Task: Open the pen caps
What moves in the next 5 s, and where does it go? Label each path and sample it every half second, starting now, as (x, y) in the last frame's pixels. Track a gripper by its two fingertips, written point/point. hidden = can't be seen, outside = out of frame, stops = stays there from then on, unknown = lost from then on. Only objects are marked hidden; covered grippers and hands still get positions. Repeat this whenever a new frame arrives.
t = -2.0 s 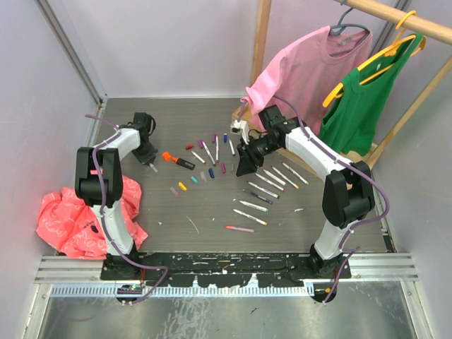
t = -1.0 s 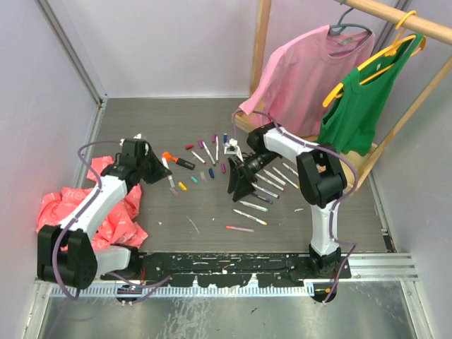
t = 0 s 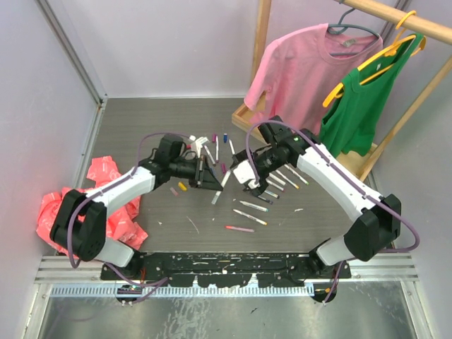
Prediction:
white marker pen: (222, 184) (238, 200) (240, 200) (244, 199) (241, 190) (239, 187) (237, 185) (236, 184) (236, 185) (235, 182) (247, 150)
translucent grey pen cap: (215, 201) (227, 212) (229, 211) (230, 203) (226, 186) (227, 181) (225, 178) (224, 177) (224, 177) hidden hidden
robot's left gripper: (222, 190)/(222, 190) (237, 202)/(237, 202) (237, 203)/(238, 203) (223, 183)/(232, 192) (216, 172)/(224, 174) (224, 173)/(229, 174) (224, 171)/(228, 171) (226, 171)/(228, 171) (223, 170)/(224, 170) (195, 140)/(197, 139) (191, 168)/(192, 167)
robot's right gripper: (243, 189)/(231, 168) (245, 195)/(235, 185) (244, 197)/(241, 194) (253, 199)/(252, 195) (244, 194)/(243, 190) (241, 191)/(241, 188) (240, 190)/(240, 187) (239, 189)/(239, 187) (238, 189)/(238, 187) (239, 191)/(240, 189) (250, 157)/(253, 156)

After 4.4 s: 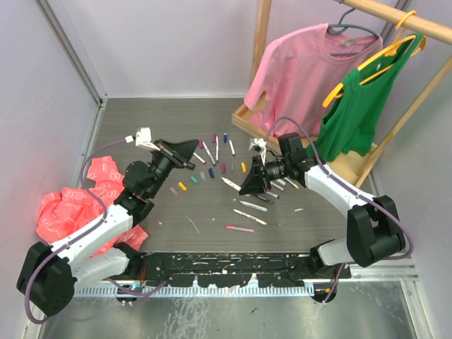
white marker pen: (234, 186) (245, 154) hidden hidden hidden (246, 148) stops
robot's left gripper: (196, 141)/(197, 140) (192, 163)/(193, 163) (187, 172)/(188, 172) (186, 176)/(187, 175) (187, 177)/(188, 177) (202, 165)/(203, 164) (228, 143)/(229, 143) (237, 132)/(238, 131) (234, 137)/(236, 136) (232, 132)/(237, 130) (222, 128)/(232, 124)
robot's right gripper: (239, 192)/(239, 190) (249, 161)/(251, 160) (249, 147)/(251, 146) (247, 151)/(250, 150) (246, 153)/(252, 150) (249, 151)/(253, 146) (265, 167)/(269, 161) (266, 168)/(270, 162) stops

